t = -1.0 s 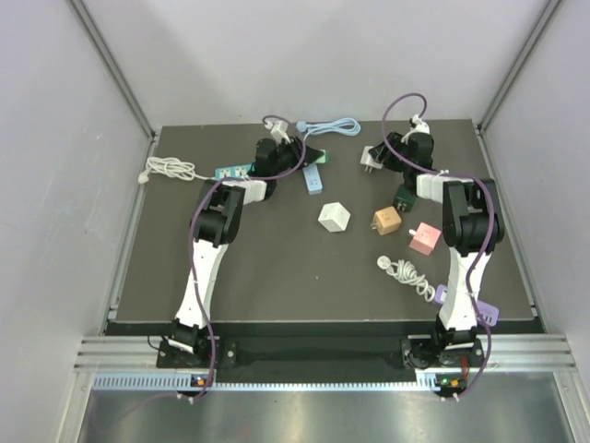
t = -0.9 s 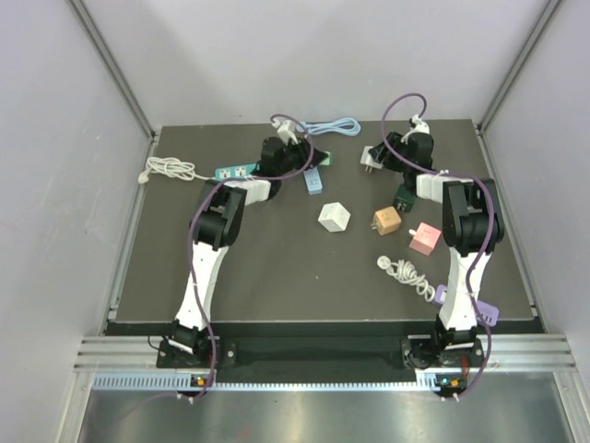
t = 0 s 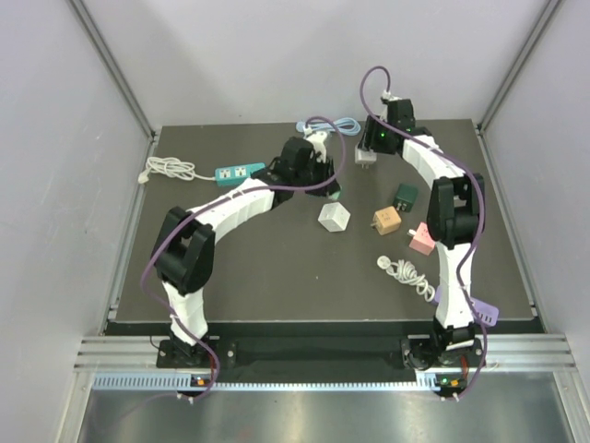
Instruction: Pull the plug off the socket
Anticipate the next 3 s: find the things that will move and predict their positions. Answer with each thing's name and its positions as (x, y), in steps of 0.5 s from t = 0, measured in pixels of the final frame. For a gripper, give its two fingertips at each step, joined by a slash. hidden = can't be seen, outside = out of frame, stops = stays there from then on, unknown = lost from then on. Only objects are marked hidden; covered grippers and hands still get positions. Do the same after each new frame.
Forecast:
small light green plug: (334, 193) (354, 244) (355, 249) (364, 262) stops
robot's left gripper: (332, 187)/(339, 188) (352, 237)/(360, 240) (350, 239)/(360, 243) (322, 219)/(351, 230) (256, 230)/(287, 236) (256, 268)/(280, 270) (269, 276)/(285, 279)
robot's right gripper: (362, 147)/(375, 149) (358, 156)/(371, 158) (353, 158)/(369, 160) (351, 160)/(373, 161) (359, 153)/(387, 155) (335, 216)/(365, 213) (353, 249)/(379, 250)

